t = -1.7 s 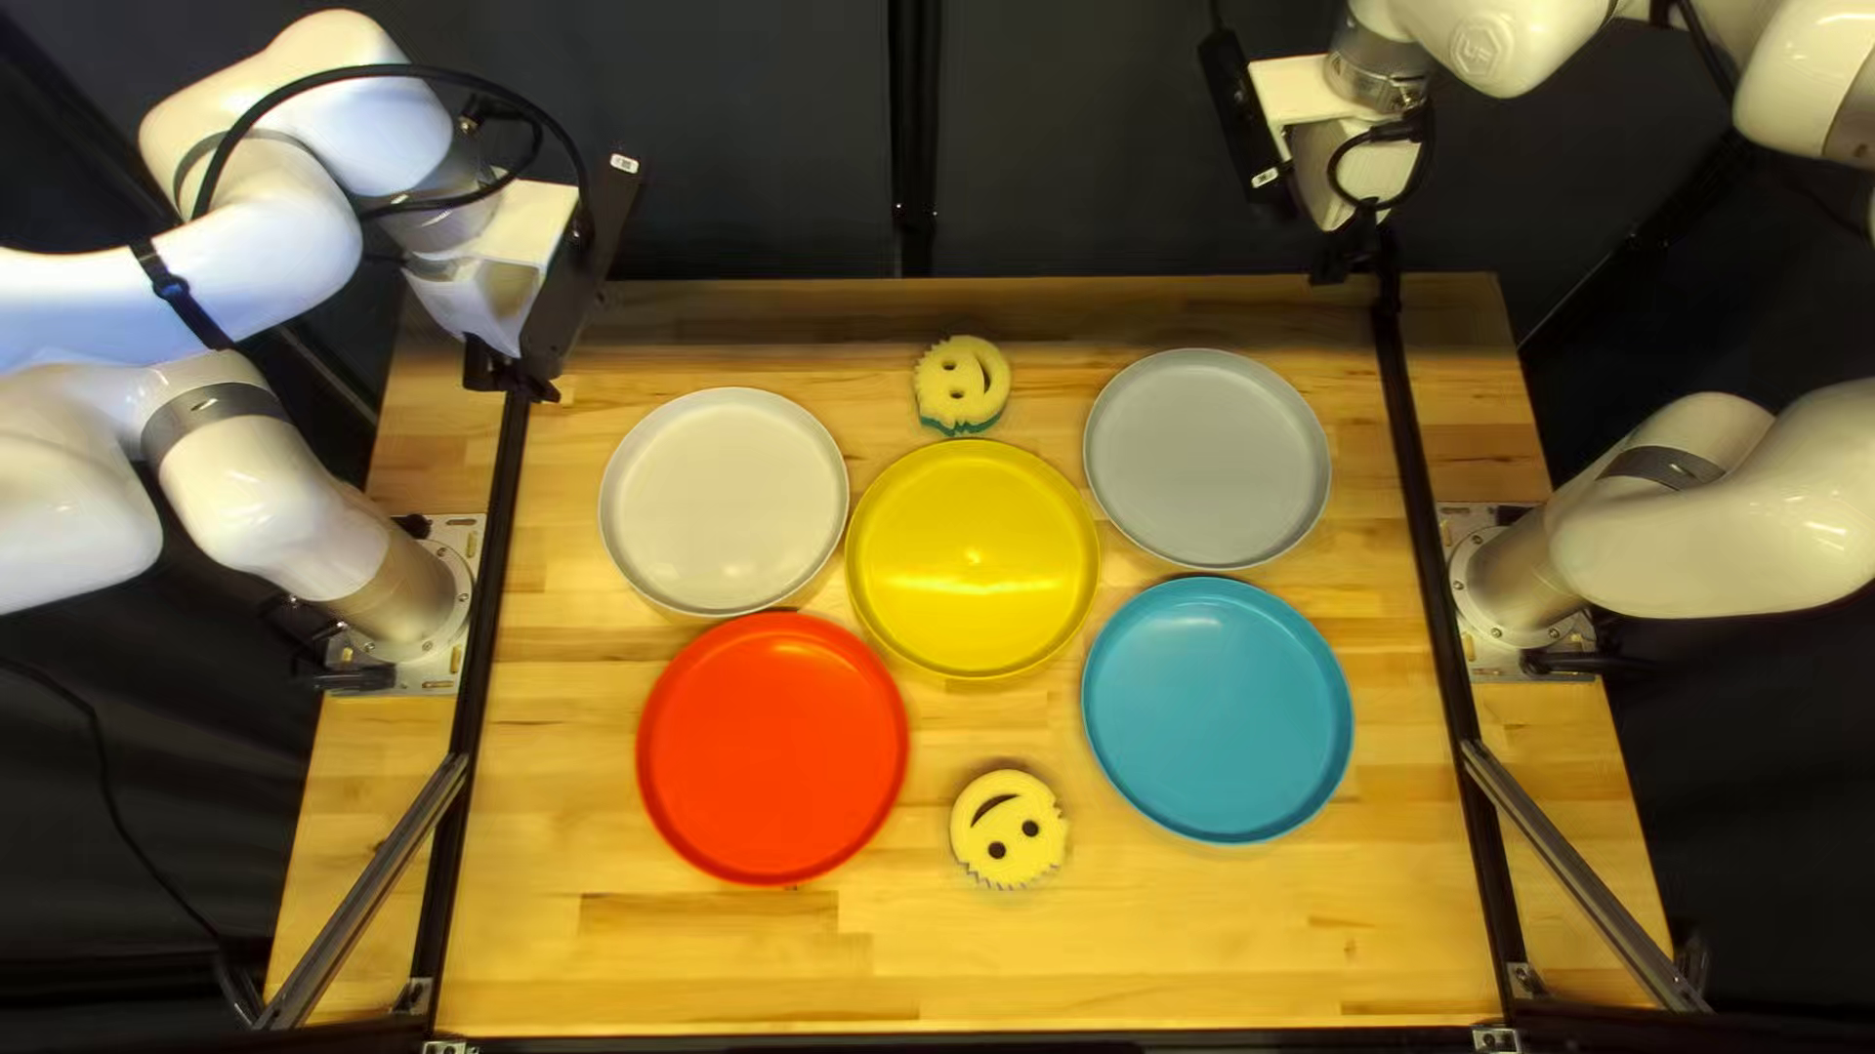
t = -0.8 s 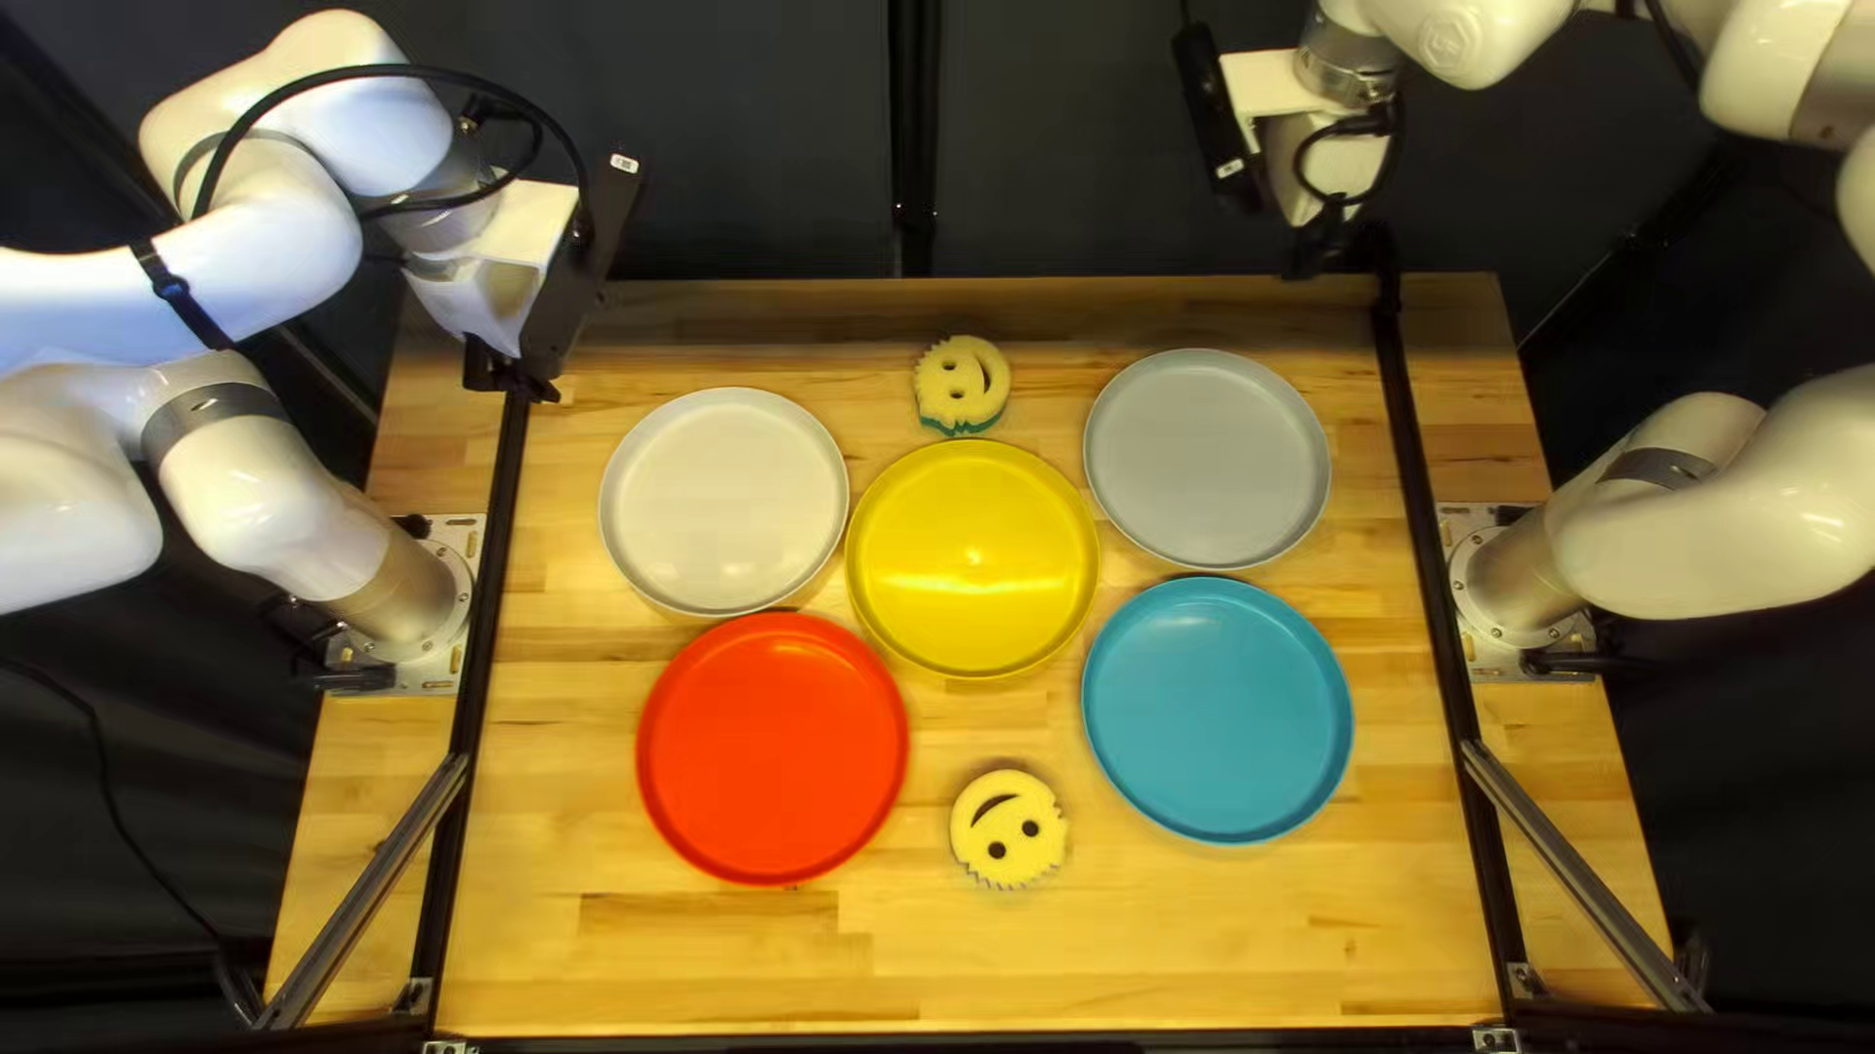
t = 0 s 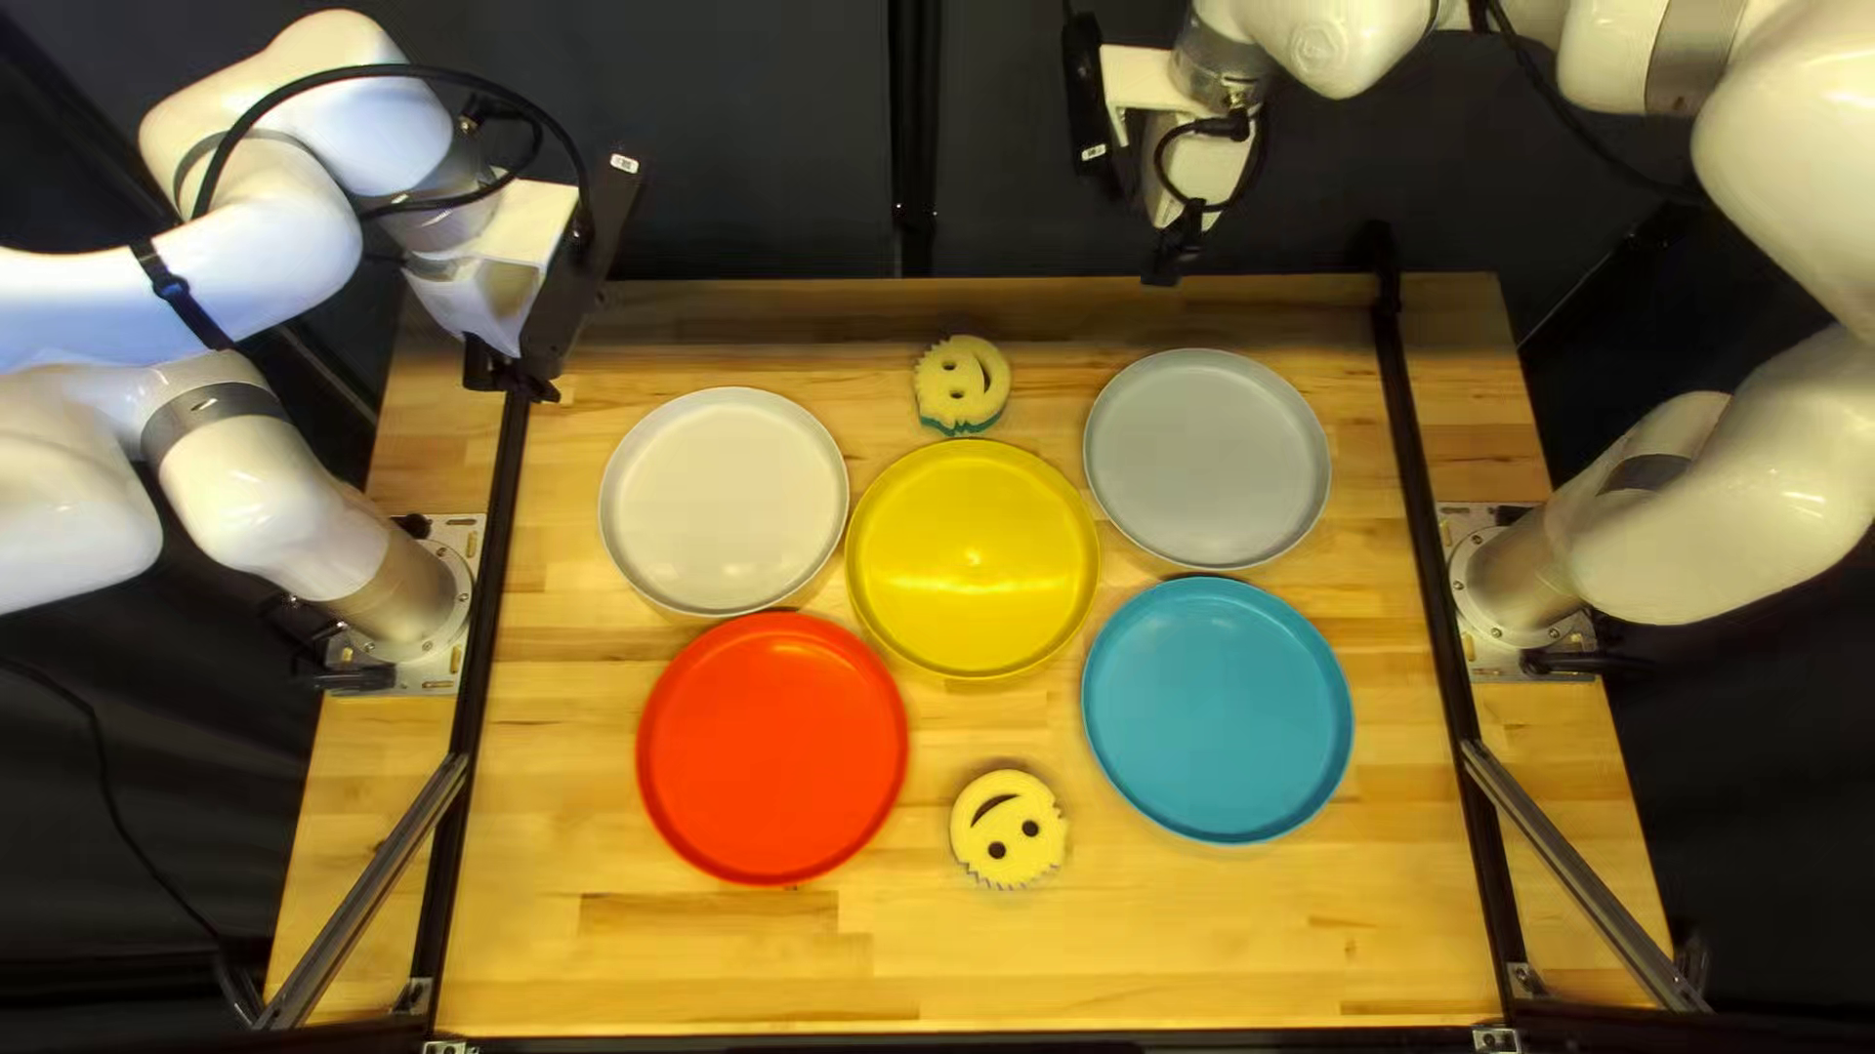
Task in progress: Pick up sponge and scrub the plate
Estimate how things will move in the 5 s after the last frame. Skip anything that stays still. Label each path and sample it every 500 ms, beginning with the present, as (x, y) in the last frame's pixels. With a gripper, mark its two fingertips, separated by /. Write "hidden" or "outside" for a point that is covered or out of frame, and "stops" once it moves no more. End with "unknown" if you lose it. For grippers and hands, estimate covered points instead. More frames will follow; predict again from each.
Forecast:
yellow and green smiley sponge: (961, 384) (961, 384) (961, 384) (961, 384) (961, 384) (961, 386) (959, 388) (966, 388) (1033, 378) (1100, 396) (1145, 413)
robot's right gripper: (1164, 277)/(1153, 203) (1122, 300)/(1120, 226) (1036, 356)/(1035, 283) (997, 361)/(995, 294) (977, 362)/(975, 300) (964, 367)/(960, 307) (956, 346)/(956, 344) (961, 344)/(961, 344) (1014, 329)/(1014, 329) (1115, 348)/(1115, 348) (1153, 367)/(1153, 367)

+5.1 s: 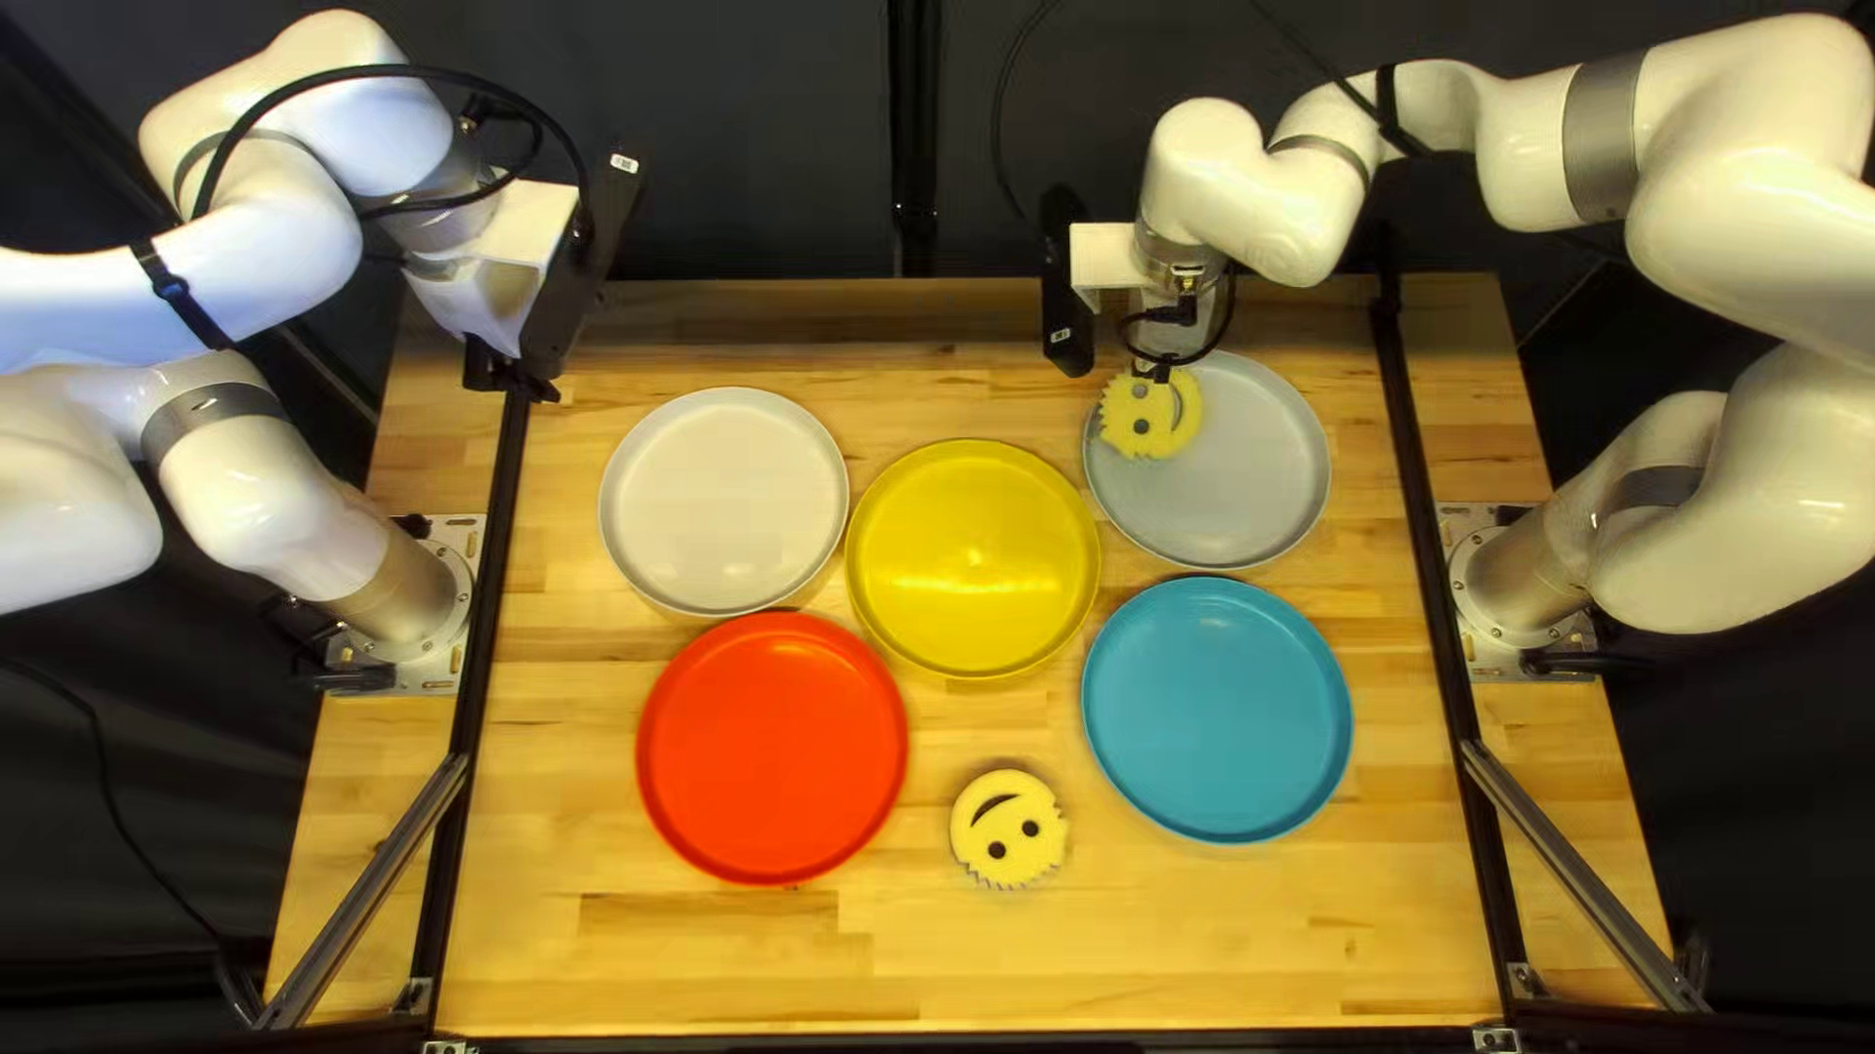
yellow and green smiley sponge: (1148, 413) (1152, 416) (1158, 413) (1165, 410) (1182, 464) (1189, 434) (1192, 425) (1229, 489) (1228, 428) (1259, 440) (1250, 433)
robot's right gripper: (1154, 367)/(1154, 367) (1157, 371)/(1157, 371) (1169, 412)/(1169, 412) (1171, 365)/(1171, 365) (1186, 418)/(1186, 418) (1196, 393)/(1196, 393) (1198, 375)/(1198, 375) (1229, 444)/(1229, 444) (1231, 380)/(1231, 380) (1257, 384)/(1257, 384) (1264, 433)/(1264, 433)

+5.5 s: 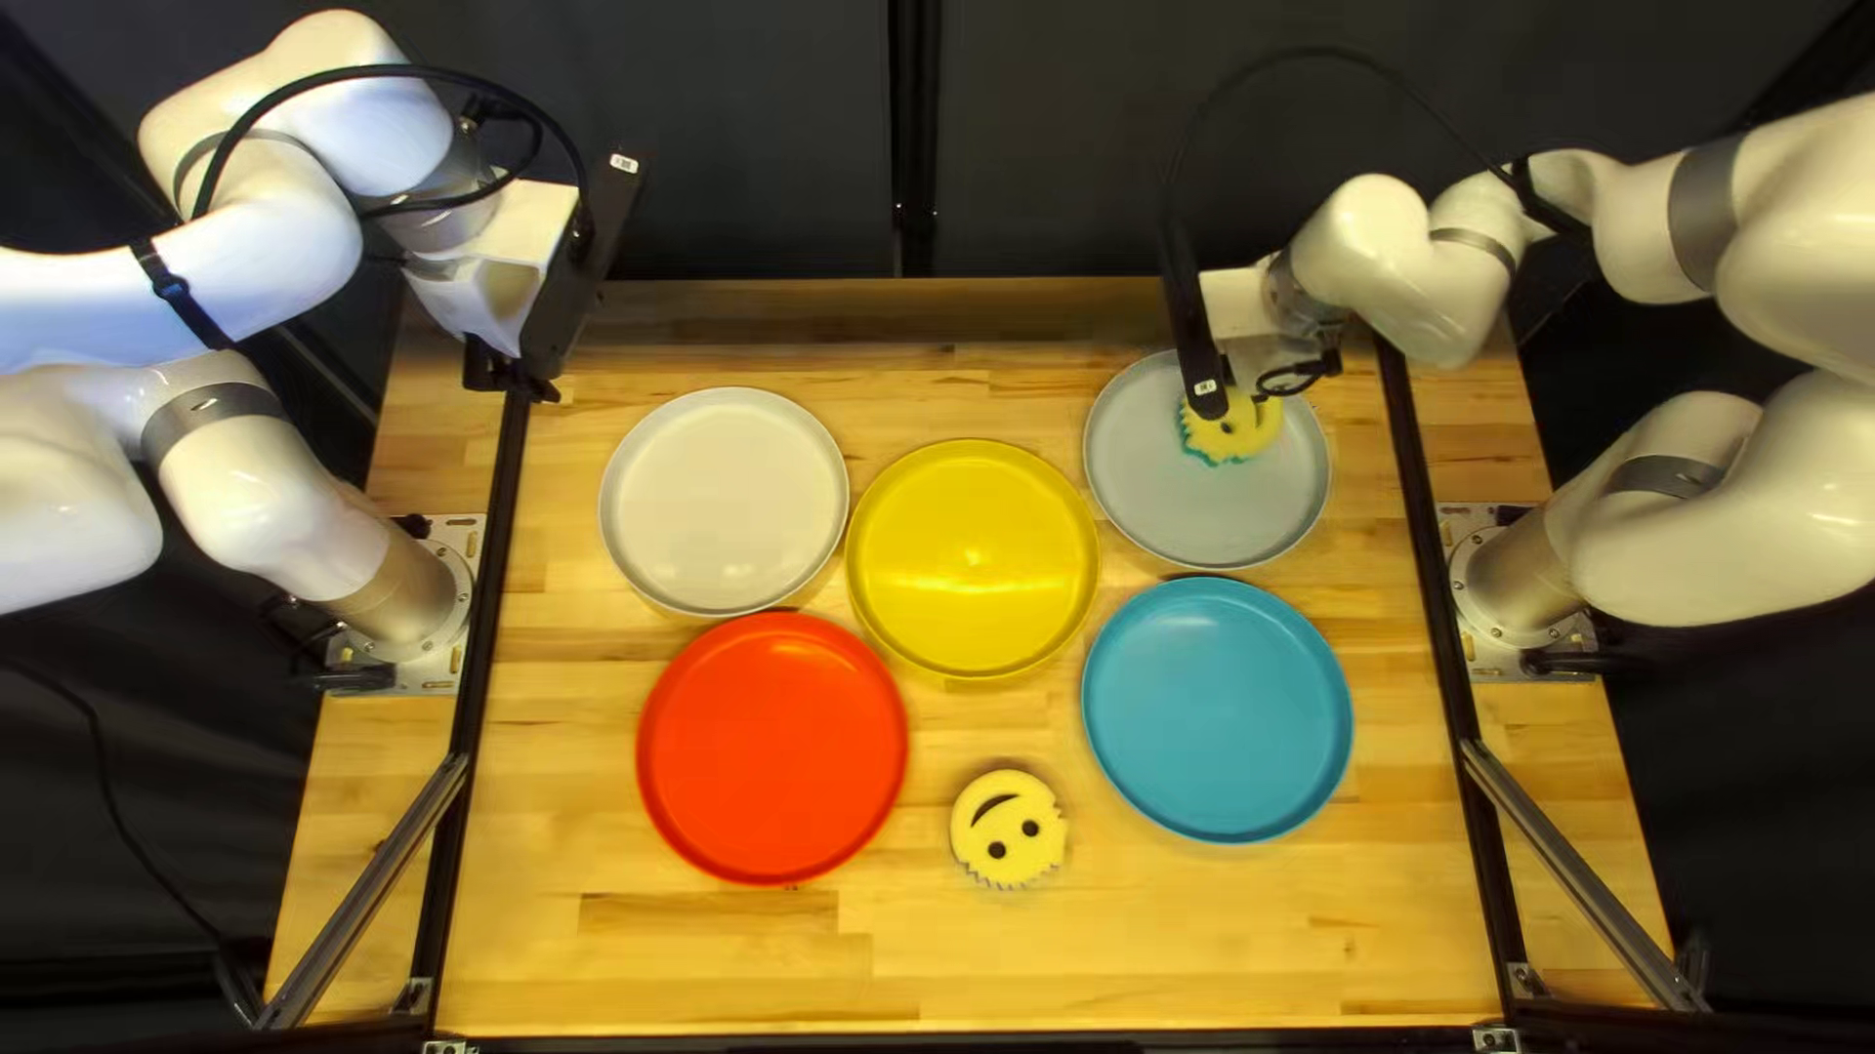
yellow and green smiley sponge: (1230, 422) (1232, 446) (1233, 470) (1229, 478) (1221, 474) (1213, 470) (1198, 470) (1178, 473) (1176, 474) (1189, 474) (1201, 474)
robot's right gripper: (1229, 373)/(1229, 373) (1232, 373)/(1232, 373) (1244, 443)/(1244, 443) (1212, 387)/(1212, 387) (1196, 368)/(1196, 368) (1206, 435)/(1206, 435) (1181, 377)/(1181, 377) (1167, 402)/(1167, 402) (1175, 398)/(1175, 398) (1183, 351)/(1183, 351) (1198, 425)/(1198, 425)

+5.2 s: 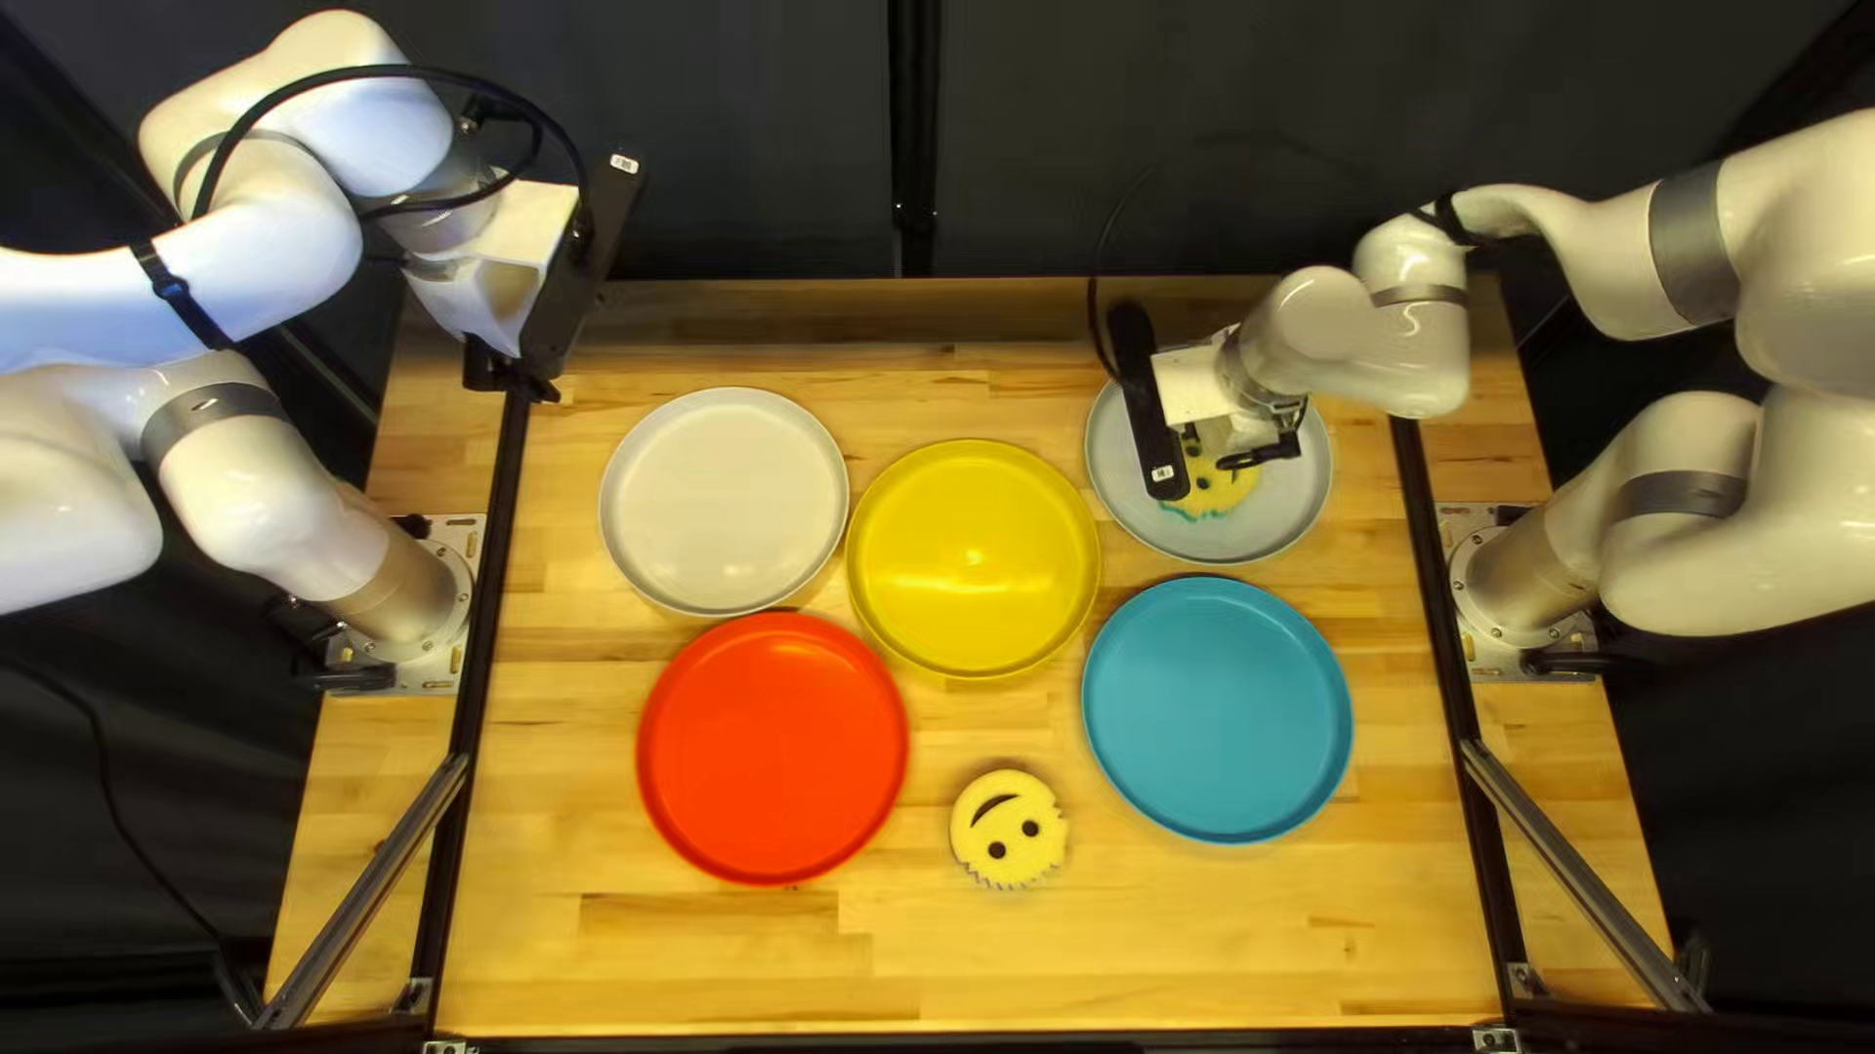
yellow and green smiley sponge: (1207, 474) (1225, 474) (1243, 474) (1257, 467) (1239, 413) (1252, 440) (1240, 432) (1229, 424) (1227, 449) (1227, 473) (1208, 424)
robot's right gripper: (1201, 428)/(1201, 428) (1207, 349)/(1207, 349) (1232, 401)/(1232, 401) (1250, 420)/(1250, 420) (1230, 356)/(1230, 356) (1252, 408)/(1252, 408) (1253, 406)/(1253, 406) (1207, 361)/(1207, 361) (1235, 427)/(1235, 427) (1213, 420)/(1213, 420) (1192, 355)/(1192, 355)

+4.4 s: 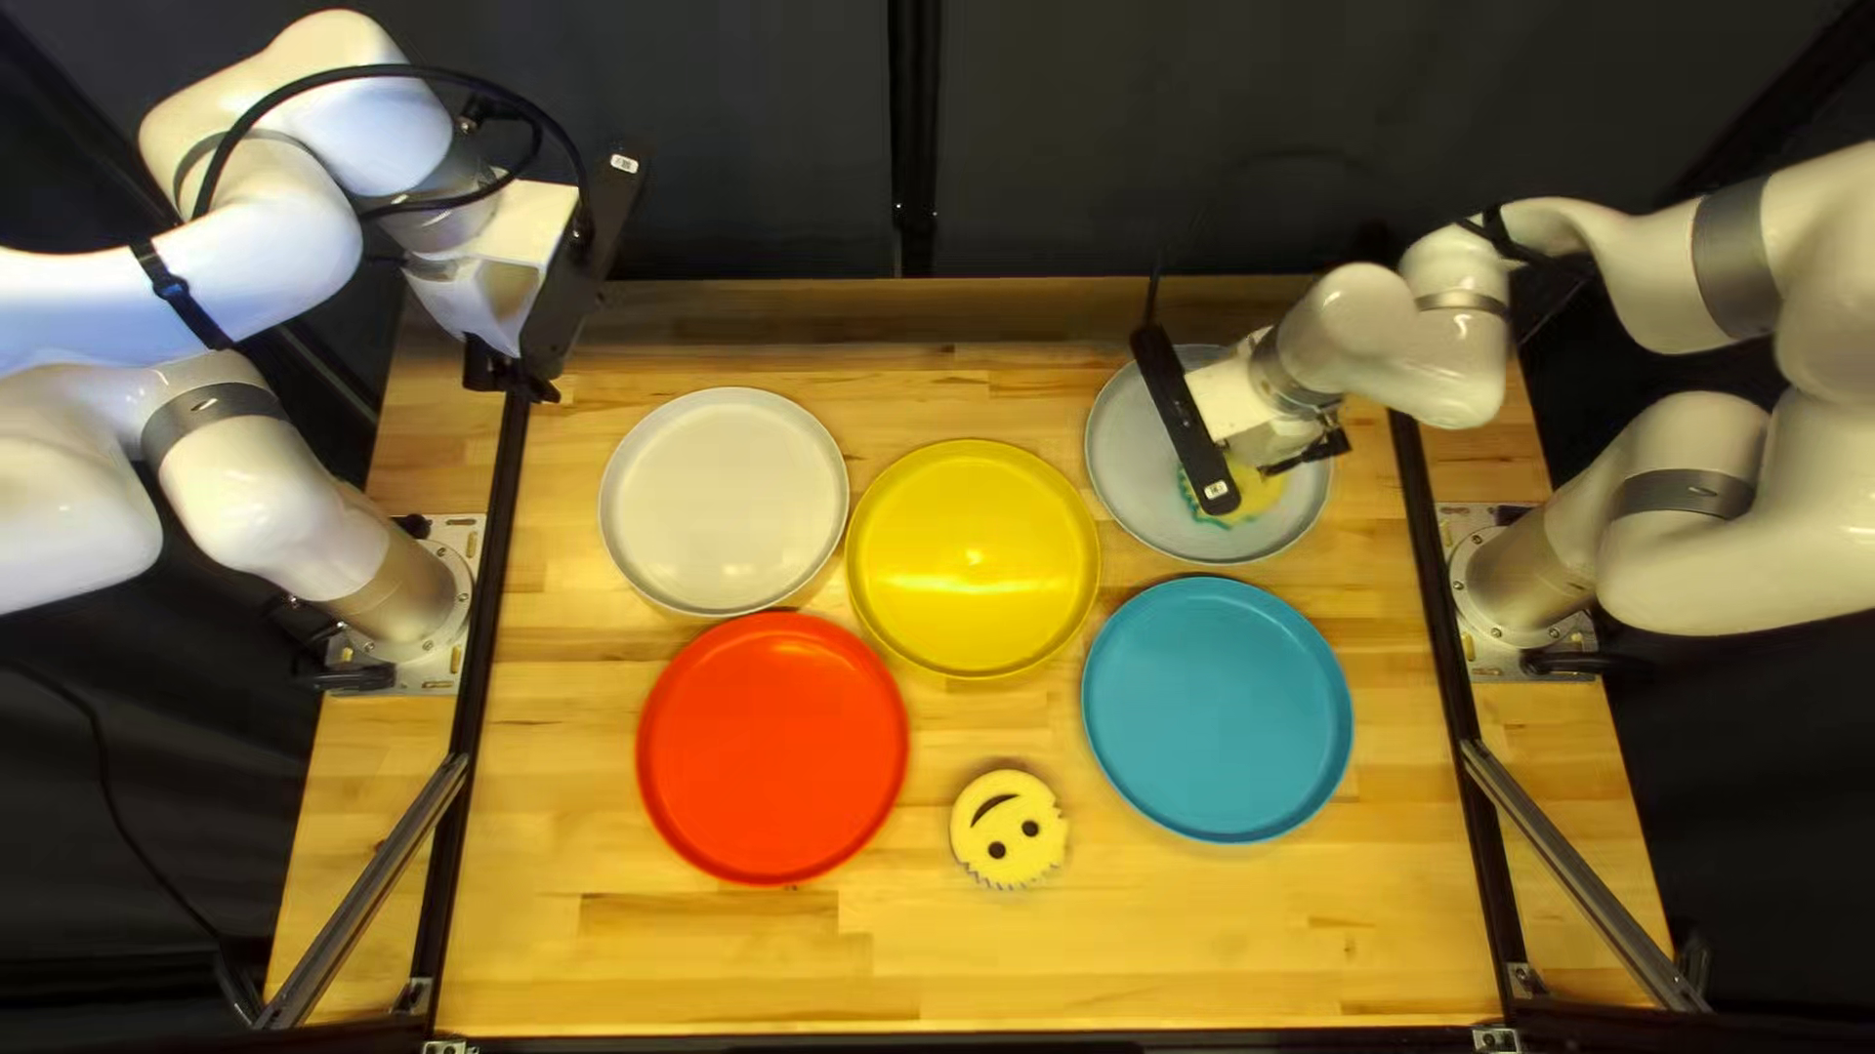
yellow and green smiley sponge: (1230, 483) (1212, 434) (1206, 431) (1207, 460) (1191, 435) (1178, 441) (1167, 461) (1165, 418) (1181, 440) (1199, 468) (1205, 413)
robot's right gripper: (1223, 438)/(1223, 438) (1192, 362)/(1192, 362) (1195, 379)/(1195, 379) (1205, 436)/(1205, 436) (1180, 382)/(1180, 382) (1170, 398)/(1170, 398) (1163, 419)/(1163, 419) (1158, 369)/(1158, 369) (1182, 381)/(1182, 381) (1193, 427)/(1193, 427) (1199, 350)/(1199, 350)

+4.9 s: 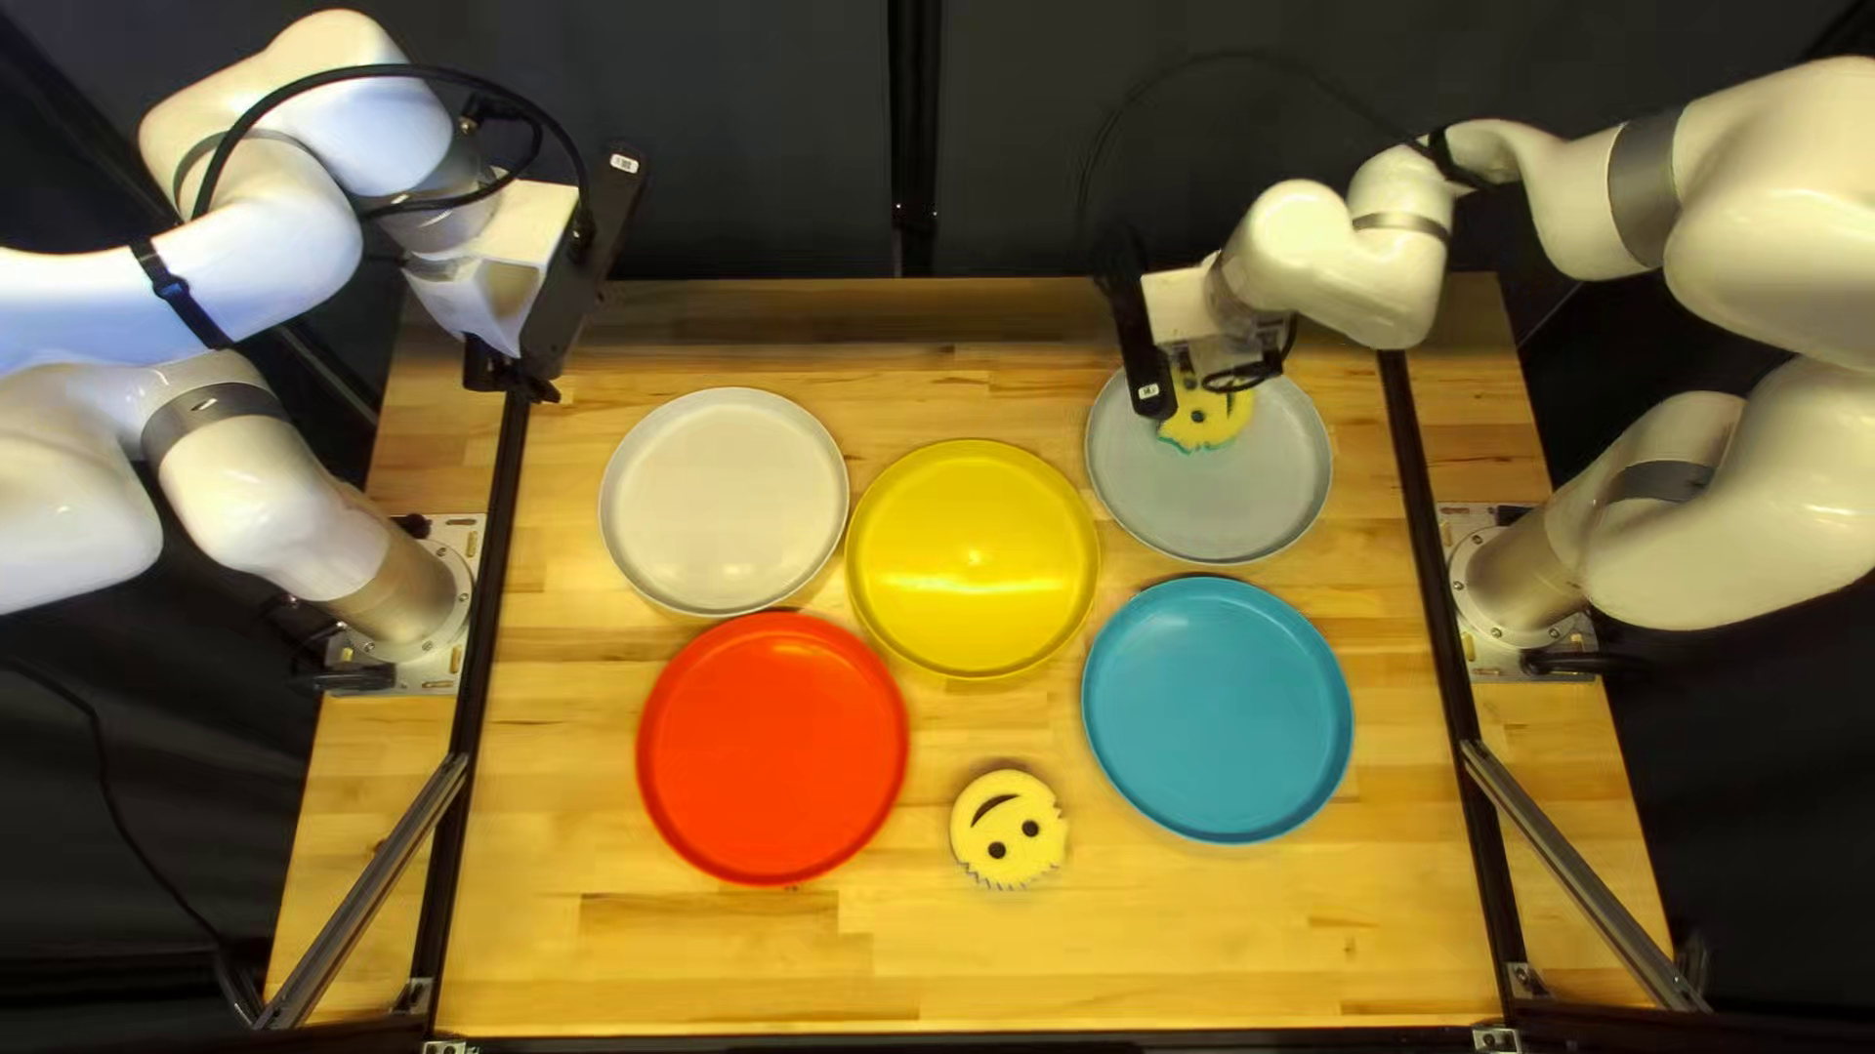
yellow and green smiley sponge: (1204, 407) (1211, 447) (1214, 461) (1209, 413) (1216, 445) (1202, 457) (1197, 464) (1198, 531) (1197, 632) (1202, 667) (1206, 713)
robot's right gripper: (1200, 361)/(1200, 361) (1200, 377)/(1200, 377) (1209, 426)/(1209, 426) (1200, 352)/(1200, 352) (1213, 397)/(1213, 397) (1198, 412)/(1198, 412) (1198, 412)/(1198, 412) (1206, 462)/(1206, 462) (1186, 598)/(1186, 598) (1186, 614)/(1186, 614) (1196, 664)/(1196, 664)

